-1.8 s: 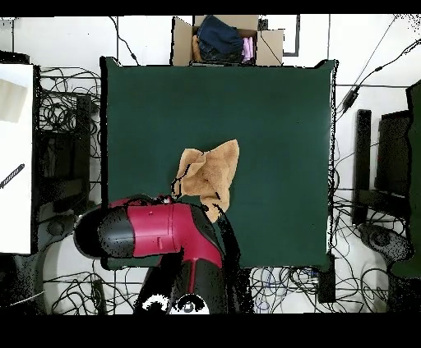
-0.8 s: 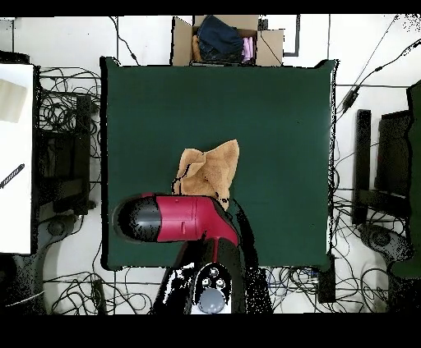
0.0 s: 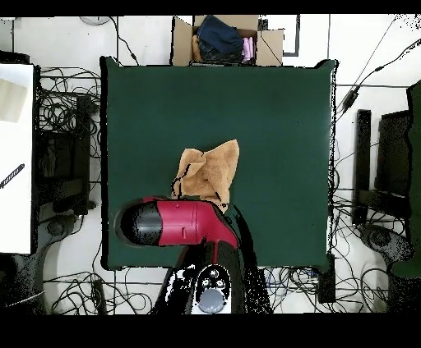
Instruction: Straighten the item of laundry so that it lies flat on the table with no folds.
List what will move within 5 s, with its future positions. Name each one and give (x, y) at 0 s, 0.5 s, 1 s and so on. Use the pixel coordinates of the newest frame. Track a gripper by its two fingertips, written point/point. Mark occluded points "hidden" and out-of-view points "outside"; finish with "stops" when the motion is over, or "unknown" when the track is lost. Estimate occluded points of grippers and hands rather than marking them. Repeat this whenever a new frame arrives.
gripper: (171, 206)/(185, 204) (170, 216)/(183, 213) (171, 225)/(185, 223) (173, 226)/(186, 223) (178, 221)/(191, 219) (181, 210)/(194, 208) (182, 204)/(195, 202) (181, 200)/(194, 198) (180, 195)/(193, 193) stops

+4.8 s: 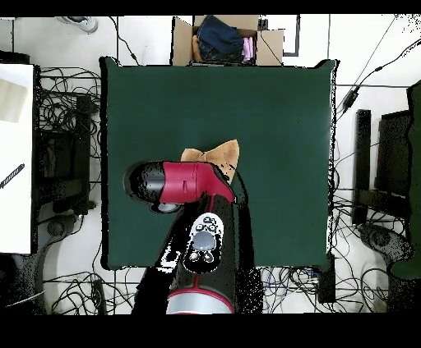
gripper: (179, 192)/(192, 190) (178, 191)/(192, 189) (179, 190)/(192, 188) (178, 188)/(192, 186) (178, 188)/(191, 186) (177, 189)/(191, 186) (181, 188)/(186, 187) (180, 188)/(180, 188) (178, 189)/(178, 189) (175, 189)/(175, 189) (170, 187)/(170, 187)

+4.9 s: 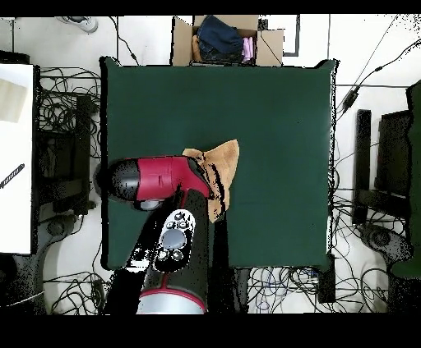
gripper: (172, 189)/(172, 189) (169, 187)/(169, 187) (167, 186)/(167, 186) (169, 185)/(169, 185) (176, 184)/(176, 184) (172, 184)/(182, 182) (171, 185)/(184, 182) (171, 184)/(184, 181) (178, 187)/(191, 185) (180, 193)/(192, 191) (180, 195)/(192, 193)

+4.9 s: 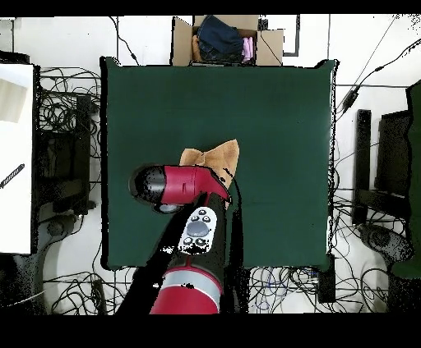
tan towel: (208, 177) (208, 177) (207, 177) (206, 177) (204, 178) (200, 178) (195, 179) stops
gripper: (180, 194)/(193, 192) (179, 195)/(191, 193) (181, 196)/(181, 196) (177, 198)/(177, 198) (177, 198)/(177, 198) (170, 199)/(170, 199) (165, 198)/(165, 198) (165, 195)/(165, 195) (170, 192)/(170, 192) stops

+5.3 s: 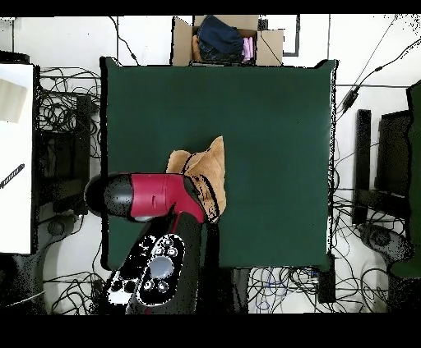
tan towel: (193, 181) (187, 185) (187, 190) (191, 193) (198, 196) (209, 202) (225, 209) (230, 211) (236, 216) (245, 226) (250, 230)
gripper: (168, 194)/(168, 194) (172, 199)/(172, 199) (181, 207)/(181, 207) (181, 206)/(181, 206) (187, 209)/(187, 209) (210, 218)/(210, 218) (227, 231)/(227, 231) (231, 232)/(231, 232) (238, 234)/(238, 234) (256, 238)/(256, 238) (263, 247)/(263, 247)

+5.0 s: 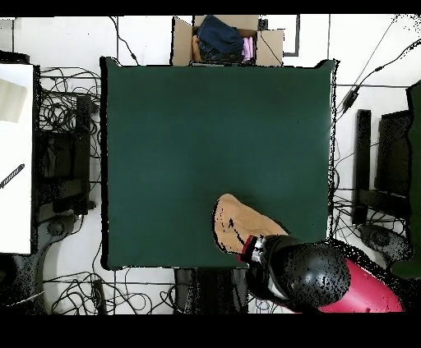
tan towel: (250, 230) (252, 226) (250, 223) (247, 220) (239, 214) (227, 205) (216, 201) (206, 198) (200, 196) stops
gripper: (263, 247)/(263, 247) (264, 246)/(264, 246) (250, 242)/(250, 242) (227, 238)/(227, 238) (215, 236)/(215, 236) (205, 236)/(205, 236) (195, 229)/(195, 229) (184, 224)/(184, 224) (178, 223)/(178, 223) (180, 218)/(180, 218) (179, 215)/(179, 215)

